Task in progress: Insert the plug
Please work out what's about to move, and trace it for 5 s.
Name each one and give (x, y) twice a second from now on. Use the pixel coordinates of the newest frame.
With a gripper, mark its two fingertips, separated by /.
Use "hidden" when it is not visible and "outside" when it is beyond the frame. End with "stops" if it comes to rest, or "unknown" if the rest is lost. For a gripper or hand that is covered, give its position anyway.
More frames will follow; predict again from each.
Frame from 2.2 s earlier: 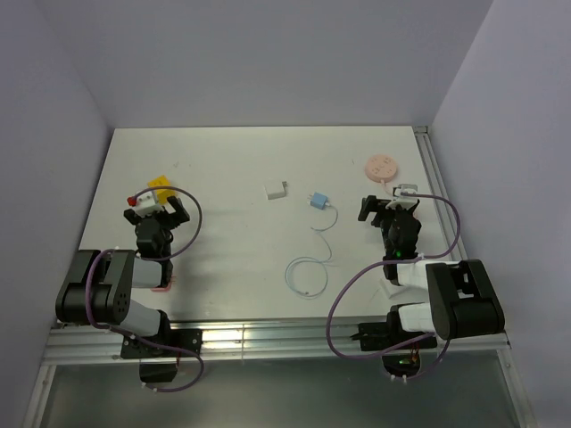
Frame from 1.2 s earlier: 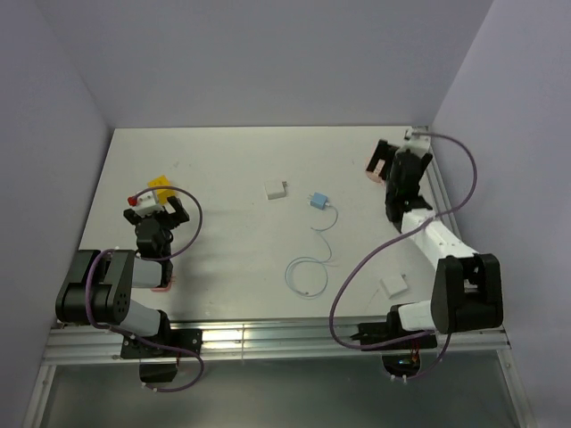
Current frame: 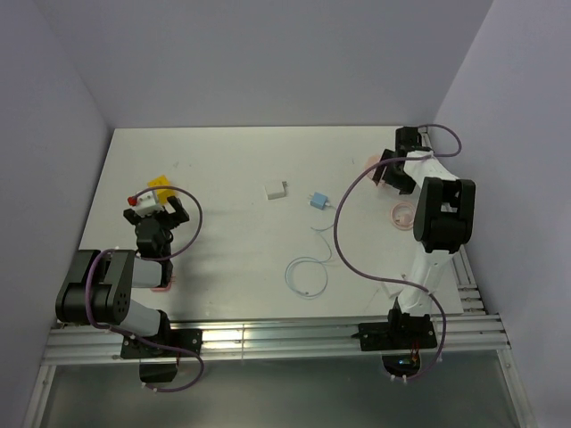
round pink power strip: (381, 168) (379, 171) hidden (366, 207) stops
large white charger plug: (393, 285) (393, 285) (393, 285) (393, 285) (393, 285) (393, 285) (393, 285) (393, 284) (390, 282) (384, 277) (358, 250)
robot's left gripper: (149, 207)/(178, 199) (148, 207)/(177, 199) (148, 207)/(177, 199) (142, 201)/(171, 190) (157, 181)/(184, 168) (181, 192)/(206, 179) (188, 206)/(209, 190) (194, 206)/(213, 190) (197, 204)/(216, 190) (209, 198)/(224, 189) (252, 213)/(263, 211)
robot's right gripper: (379, 184)/(400, 193) (376, 193)/(383, 195) (358, 213)/(359, 214) (352, 225)/(360, 227) (352, 209)/(379, 218) (374, 233)/(397, 252) (382, 270)/(401, 288) (382, 276)/(401, 292) (381, 277)/(396, 291) (379, 274)/(394, 287) (362, 257)/(379, 267)

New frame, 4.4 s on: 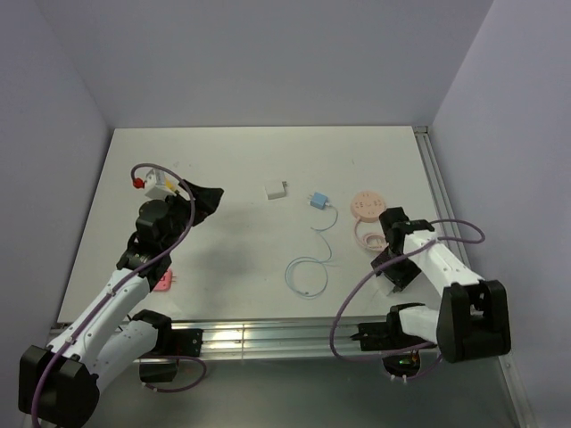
large white charger plug: (389, 282) (363, 255) (337, 229) hidden hidden hidden (302, 238) (298, 231) (295, 226) (293, 220) (293, 218)
robot's left gripper: (205, 200)/(221, 189) (243, 210)/(254, 207) (269, 219)/(279, 217) (279, 236)/(291, 232) (289, 254)/(301, 250) (296, 249)/(301, 247) (295, 248)/(299, 245) (287, 233)/(288, 225) (288, 225)/(287, 216) stops
robot's right gripper: (380, 277)/(395, 290) (369, 260)/(385, 272) (327, 236)/(344, 237) (296, 258)/(311, 248) (295, 259)/(309, 247) (296, 258)/(312, 246) (301, 250)/(325, 236) (296, 241)/(318, 226) (291, 233)/(309, 217) (288, 227)/(303, 215) (283, 227)/(296, 216)

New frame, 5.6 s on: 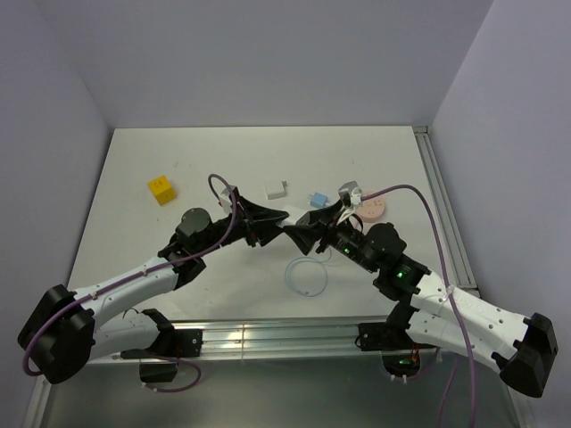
robot's left gripper: (289, 223)/(287, 213) (289, 223)/(288, 214) (289, 223)/(288, 214) (273, 225)/(272, 202) (245, 222)/(256, 208) (241, 223)/(255, 213) (246, 229)/(262, 221) stops
robot's right gripper: (284, 226)/(297, 214) (283, 225)/(298, 211) (284, 222)/(297, 211) (301, 220)/(317, 214) (361, 191)/(381, 193) (383, 199)/(402, 199) (377, 200)/(394, 198) stops

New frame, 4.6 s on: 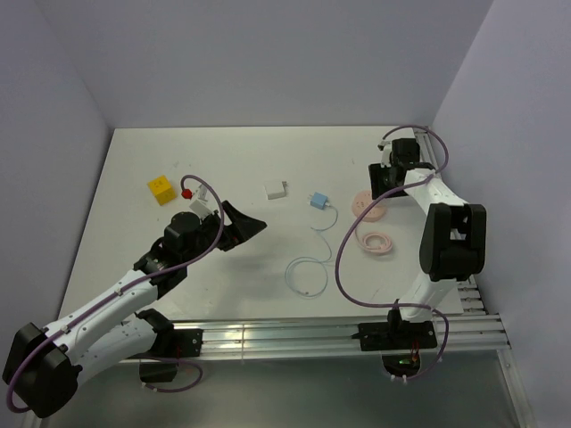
round pink power strip: (369, 206) (368, 206) (360, 205) (356, 206) (353, 207) (353, 207) (353, 207) (351, 206) (350, 205) (335, 206) (321, 208)
large white charger plug: hidden hidden hidden hidden (365, 201) (366, 201) (365, 201) (363, 200) (361, 198) (347, 200) (332, 203)
blue charger plug with cable: (319, 201) (319, 201) (319, 201) (319, 201) (319, 201) (319, 201) (319, 201) (318, 201) (317, 200) (306, 199) (294, 197)
robot's right gripper: (374, 197)/(391, 195) (374, 198)/(390, 197) (364, 198)/(381, 197) (355, 204)/(378, 203) (354, 209)/(381, 208) (359, 193)/(384, 194) (361, 195)/(377, 196) (359, 195)/(376, 194) (355, 196)/(372, 194) (339, 195)/(356, 195) (328, 201)/(345, 204)

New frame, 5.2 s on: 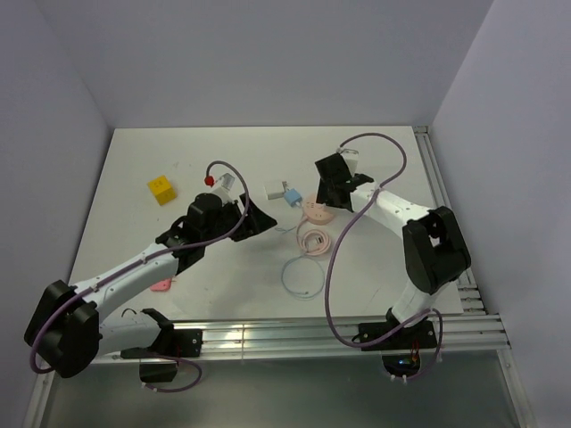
round pink power strip: (319, 209) (310, 211) (303, 210) (303, 212) (304, 213) (304, 213) (305, 214) (322, 221) (327, 222) stops
large white charger plug: (331, 204) hidden hidden hidden (316, 206) (316, 206) (317, 207) (333, 216) (338, 219) stops
robot's left gripper: (259, 227)/(275, 221) (258, 226)/(274, 221) (253, 230)/(269, 226) (250, 228)/(266, 223) (245, 227)/(263, 222) (222, 226)/(240, 217) (217, 234)/(235, 225) (221, 233)/(239, 225) (224, 233)/(241, 226) stops
robot's right gripper: (325, 203)/(342, 206) (315, 208)/(332, 211) (307, 206)/(324, 209) (307, 220)/(334, 224) (299, 199)/(330, 200) (257, 178)/(284, 174) (262, 195)/(284, 189) (284, 222)/(306, 214) (285, 210)/(308, 205) (269, 201)/(292, 196) (277, 200)/(287, 197)

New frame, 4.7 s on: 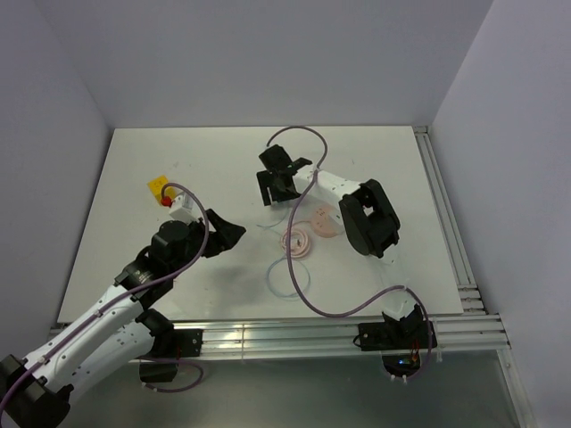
blue charger plug with cable: hidden hidden (294, 197) (293, 212) (291, 229) (288, 235) (280, 229) (275, 224) (272, 223) (264, 217) (268, 213)
robot's left gripper: (225, 234)/(243, 228) (225, 234)/(244, 228) (233, 223)/(251, 217) (270, 224)/(282, 219) (279, 237)/(289, 232) (285, 235)/(287, 234) (275, 223)/(277, 223) (272, 220)/(272, 221) (269, 222)/(268, 223) (261, 214)/(263, 219) (266, 204)/(270, 212)
robot's right gripper: (270, 203)/(291, 198) (277, 199)/(288, 196) (286, 187)/(298, 182) (295, 227)/(303, 216) (288, 244)/(294, 232) (287, 247)/(299, 229) (292, 241)/(308, 230) (279, 238)/(288, 227) (276, 231)/(284, 223) (293, 216)/(307, 222) (281, 201)/(287, 220)

